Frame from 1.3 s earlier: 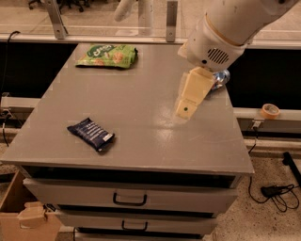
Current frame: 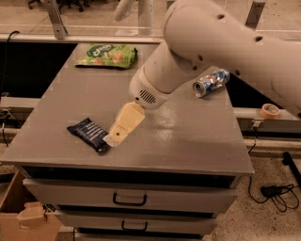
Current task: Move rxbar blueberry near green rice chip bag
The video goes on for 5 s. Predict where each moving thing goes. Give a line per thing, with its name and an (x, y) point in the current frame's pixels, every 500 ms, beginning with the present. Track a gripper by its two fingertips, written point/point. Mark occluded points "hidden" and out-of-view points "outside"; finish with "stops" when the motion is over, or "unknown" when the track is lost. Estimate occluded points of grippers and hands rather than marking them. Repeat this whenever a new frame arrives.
dark blue rxbar blueberry: (91, 135) (91, 135) (91, 135) (91, 135) (91, 135) (92, 133) (98, 128) (103, 124) stops
robot gripper: (109, 143)/(135, 86) (97, 146)/(125, 92) (86, 148)/(114, 99) (79, 149)/(105, 105) (82, 147)/(102, 112) (85, 143)/(101, 117) (92, 137)/(103, 120) (97, 133)/(104, 122) (97, 132)/(104, 122) (97, 132)/(104, 122) (91, 136)/(104, 115)

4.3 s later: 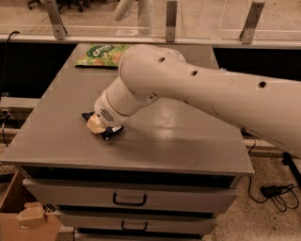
dark blue rxbar blueberry: (103, 124) (103, 124) (103, 124) (103, 124) (103, 124) (103, 124) (103, 124) (103, 124) (104, 122) (109, 114) (113, 97)
robot gripper: (97, 132)/(104, 122) (94, 134)/(104, 119) (85, 140)/(104, 109) (86, 141)/(109, 103) (88, 141)/(114, 97) (87, 142)/(117, 94) (83, 145)/(114, 98) (90, 139)/(113, 106) (98, 132)/(110, 114) (104, 122)/(112, 111) (107, 103)/(114, 95)

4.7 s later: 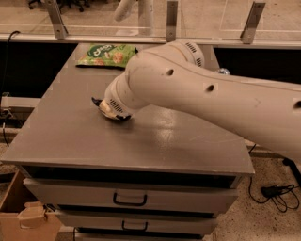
dark blue rxbar blueberry: (111, 108) (114, 91) (115, 85) (119, 81) (123, 71) (124, 64) (125, 65) (126, 68) (125, 72) stops
robot gripper: (107, 116)/(113, 107) (107, 96)/(114, 89) (109, 89)/(115, 82) (113, 85)/(119, 78) (117, 75)/(123, 68) (119, 67)/(124, 60) (121, 69)/(126, 62) (120, 72)/(128, 62) (116, 78)/(130, 56) (122, 63)/(139, 39) (128, 48)/(149, 21)

